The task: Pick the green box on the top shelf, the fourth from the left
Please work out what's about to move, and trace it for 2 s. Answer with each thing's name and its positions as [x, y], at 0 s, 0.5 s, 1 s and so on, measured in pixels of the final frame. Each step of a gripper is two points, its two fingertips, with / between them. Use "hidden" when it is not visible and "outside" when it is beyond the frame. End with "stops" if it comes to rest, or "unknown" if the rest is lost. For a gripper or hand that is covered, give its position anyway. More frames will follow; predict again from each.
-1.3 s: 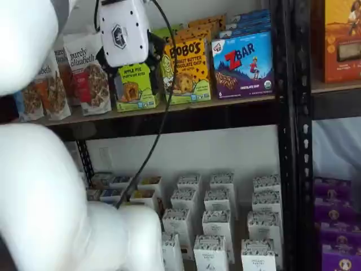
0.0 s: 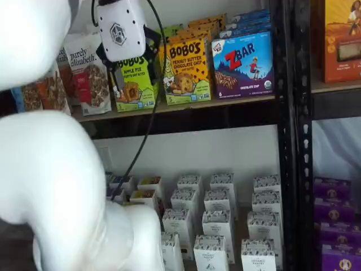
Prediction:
white gripper with black fingers: [120, 90]/[153, 85] [118, 80]/[149, 74] [117, 69]/[145, 64] [115, 63]/[141, 58] [116, 57]/[140, 51]

